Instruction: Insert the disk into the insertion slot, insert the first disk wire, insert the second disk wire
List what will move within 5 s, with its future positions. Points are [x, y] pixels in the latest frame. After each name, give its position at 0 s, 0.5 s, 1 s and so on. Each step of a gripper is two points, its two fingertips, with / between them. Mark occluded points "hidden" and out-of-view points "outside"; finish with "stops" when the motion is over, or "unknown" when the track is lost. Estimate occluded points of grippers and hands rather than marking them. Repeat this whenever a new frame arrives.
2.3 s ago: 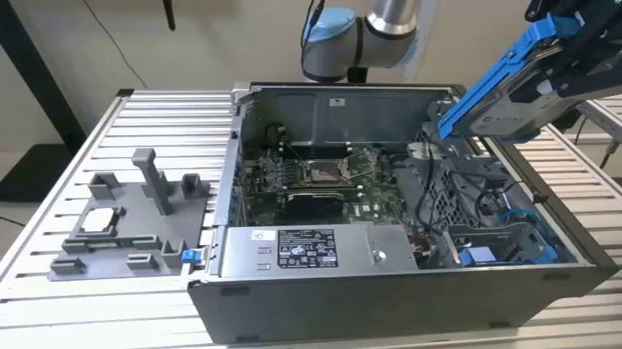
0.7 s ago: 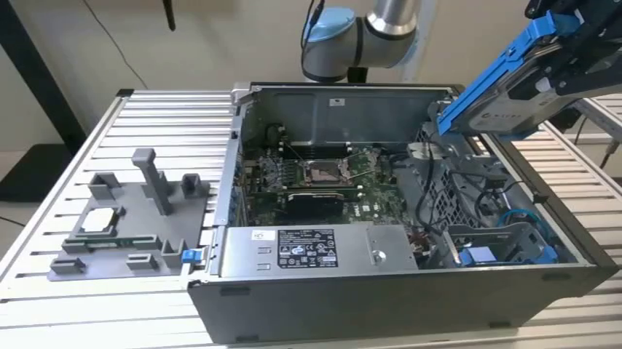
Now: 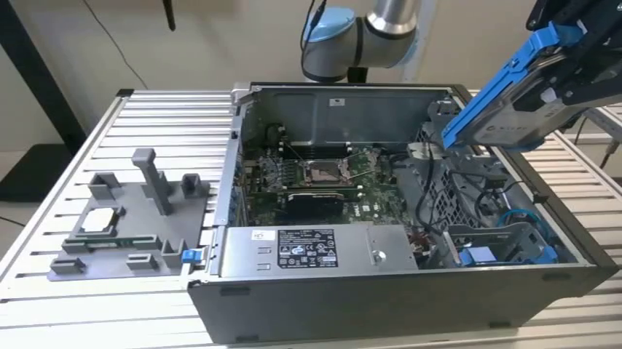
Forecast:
hard disk in blue caddy: [537, 96] [546, 109] [553, 123] [559, 135] [560, 144] [556, 151] [550, 158] [549, 162] [547, 164] [539, 174] [535, 181]
gripper: [518, 97]/[518, 97] [525, 111]/[525, 111] [534, 124]/[534, 124] [546, 137]/[546, 137] [544, 143]/[544, 143] [540, 149]/[540, 149] [535, 157]/[535, 157] [531, 162]/[531, 162] [530, 165]/[530, 165] [527, 174]/[527, 174] [522, 181]/[522, 181]

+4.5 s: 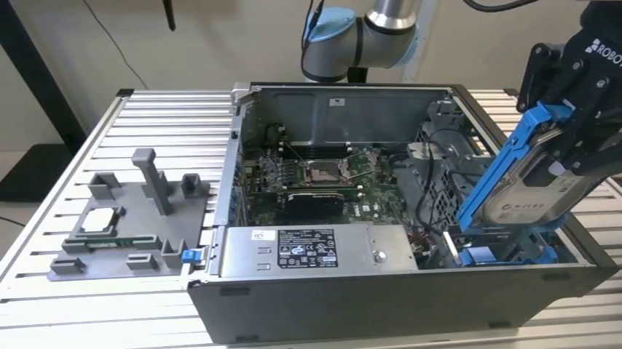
hard disk in blue caddy: [539, 174] [535, 181] [530, 186] [527, 190] [526, 192] [526, 194] [525, 195] [525, 197] stops
gripper: [527, 174]/[527, 174] [522, 181]/[522, 181] [518, 187]/[518, 187] [515, 192]/[515, 192] [514, 194]/[514, 194] [514, 196]/[514, 196] [513, 197]/[513, 197] stops

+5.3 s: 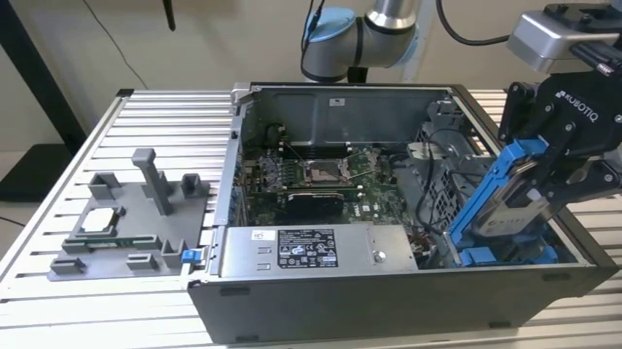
hard disk in blue caddy: [520, 196] [519, 197] [519, 198] [521, 199] [524, 199] [527, 199] [527, 201] [523, 204] [511, 217] [498, 233] [483, 250]
gripper: [508, 197]/[508, 197] [507, 197]/[507, 197] [505, 202]/[505, 202] [508, 201]/[508, 201] [514, 199]/[514, 199] [517, 200]/[517, 200] [518, 201]/[518, 201] [514, 202]/[514, 202] [501, 190]/[519, 214] [494, 163]/[542, 228] [495, 159]/[544, 223]

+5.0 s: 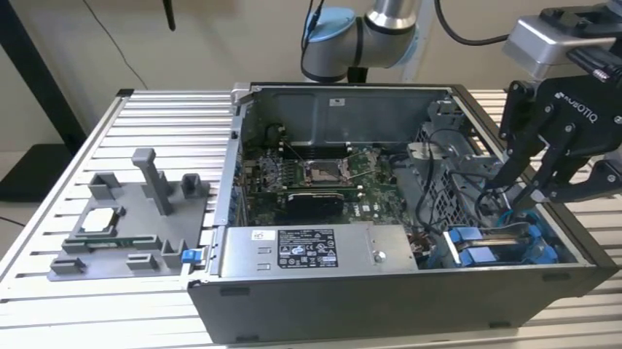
gripper: [495, 159]/[544, 223] [493, 149]/[538, 212] [490, 145]/[533, 205] [483, 139]/[522, 196] [482, 143]/[524, 198] [480, 144]/[521, 198] [481, 145]/[522, 197] [481, 147]/[522, 200] [495, 179]/[495, 179] stops

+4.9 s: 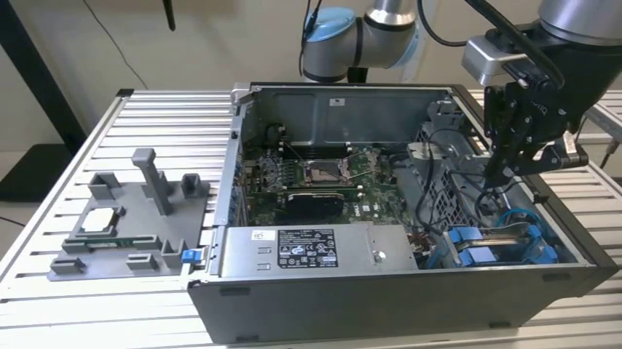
black disk cable with connector: [470, 178] [470, 178] [472, 178] [475, 177] [478, 177] [481, 177] [482, 176] [484, 176] [485, 177] [486, 178] [489, 181]
gripper: [495, 180]/[495, 180] [495, 180]/[495, 180] [497, 180]/[497, 180] [503, 181]/[503, 181] [508, 182]/[508, 182] [513, 183]/[513, 183] [517, 183]/[517, 183] [517, 183]/[517, 183] [518, 184]/[518, 184] [521, 188]/[521, 188] [524, 192]/[524, 192]

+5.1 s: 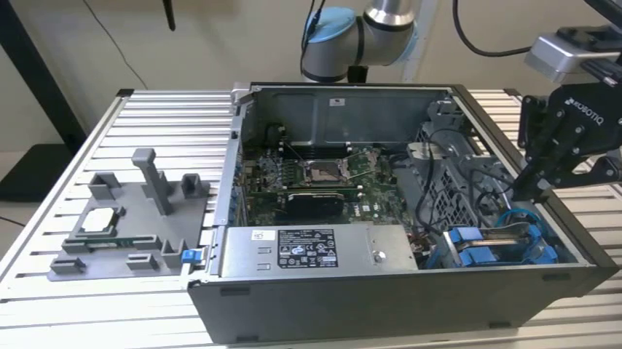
gripper: [524, 193]/[524, 193] [527, 196]/[527, 196] [529, 200]/[529, 200] [529, 202]/[529, 202] [528, 204]/[528, 204] [524, 208]/[524, 208] [522, 210]/[522, 210] [520, 212]/[520, 212] stops

